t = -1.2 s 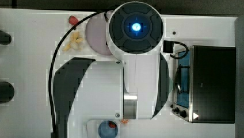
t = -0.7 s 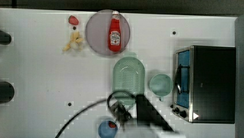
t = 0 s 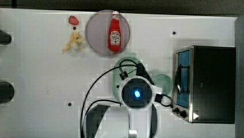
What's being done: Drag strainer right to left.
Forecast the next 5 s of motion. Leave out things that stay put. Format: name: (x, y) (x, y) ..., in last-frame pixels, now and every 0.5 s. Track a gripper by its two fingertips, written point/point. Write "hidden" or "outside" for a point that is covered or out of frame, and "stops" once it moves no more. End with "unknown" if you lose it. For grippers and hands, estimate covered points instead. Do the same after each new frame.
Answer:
green oval strainer: (129, 81) (129, 81) (129, 81) (127, 80) (122, 80) (112, 80) (100, 82) (87, 79) (74, 79) (65, 79) (59, 79)
gripper: (135, 99)/(125, 81) (126, 92)/(122, 76) (120, 87)/(118, 72) (119, 92)/(117, 77) (111, 90)/(110, 75) (100, 91)/(99, 76) (89, 93)/(89, 78) (76, 88)/(76, 72) (67, 89)/(68, 73) (56, 88)/(57, 72) (50, 88)/(51, 73)

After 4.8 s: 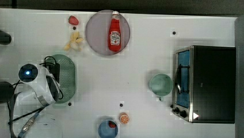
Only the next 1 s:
green oval strainer: (60, 79) (57, 79) (53, 80)
gripper: (52, 88)/(53, 72) (45, 88)/(45, 73) (48, 92)/(47, 77)

